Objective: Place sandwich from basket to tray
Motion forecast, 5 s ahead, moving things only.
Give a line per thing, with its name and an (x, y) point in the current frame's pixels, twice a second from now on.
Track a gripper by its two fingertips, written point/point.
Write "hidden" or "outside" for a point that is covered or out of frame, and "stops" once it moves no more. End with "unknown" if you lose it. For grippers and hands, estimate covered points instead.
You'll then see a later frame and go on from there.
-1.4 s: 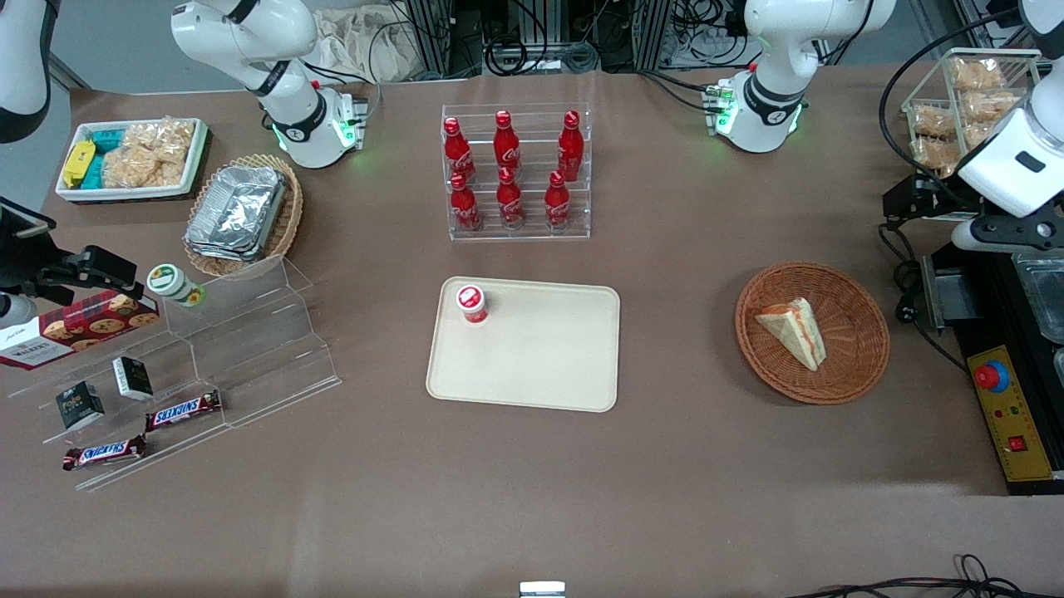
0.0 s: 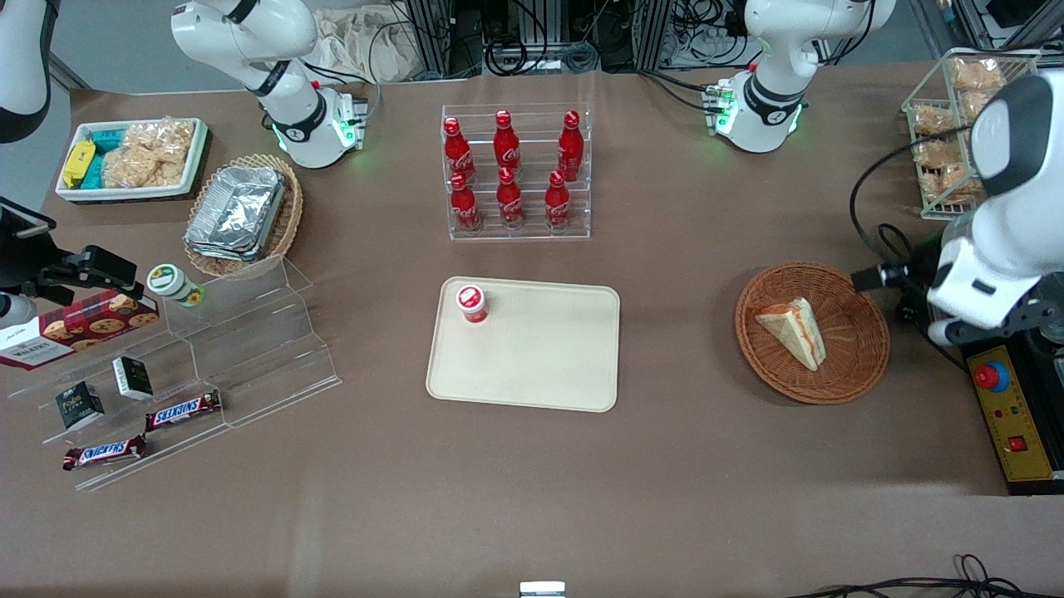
wrapped triangular sandwich: (795, 331) (795, 331) (795, 331) (810, 334) (825, 338) (848, 328) (866, 274) (772, 226) (668, 219) hidden hidden
gripper: (861, 296)/(919, 281) (828, 332)/(871, 308) (803, 343)/(841, 320) (789, 343)/(824, 321) (801, 343)/(814, 335) (852, 341)/(865, 338) (874, 275)/(890, 275) (765, 203)/(782, 205) (634, 215)/(649, 216) (597, 310)/(609, 312) (584, 343)/(595, 345)

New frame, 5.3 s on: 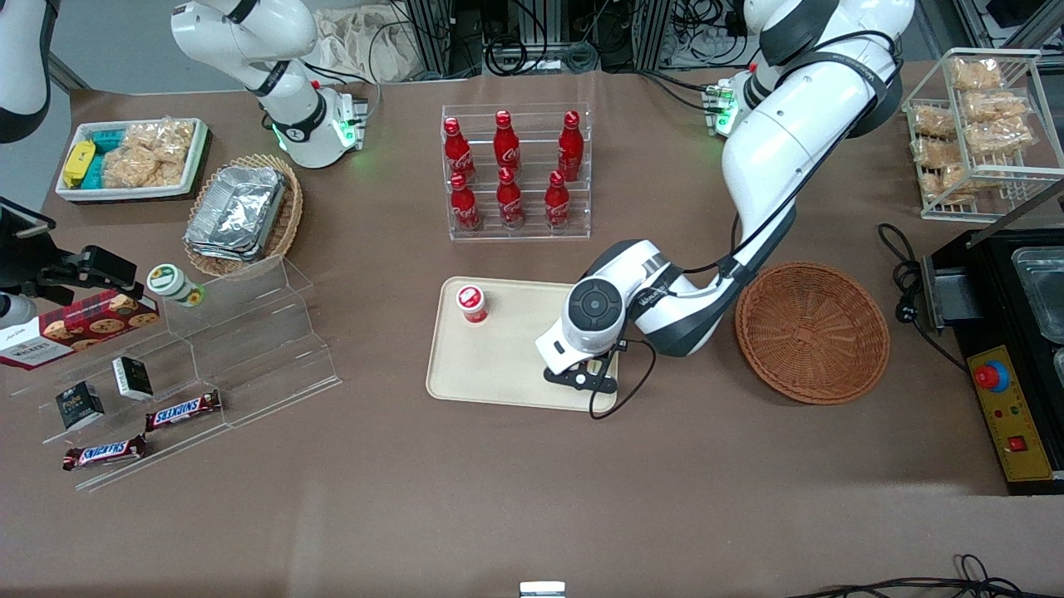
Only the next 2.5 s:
gripper: (583, 347)/(594, 350) (566, 349)/(605, 356) (593, 353)/(645, 355) (666, 336)/(729, 329) (786, 331)/(855, 329) (899, 310)/(977, 314)

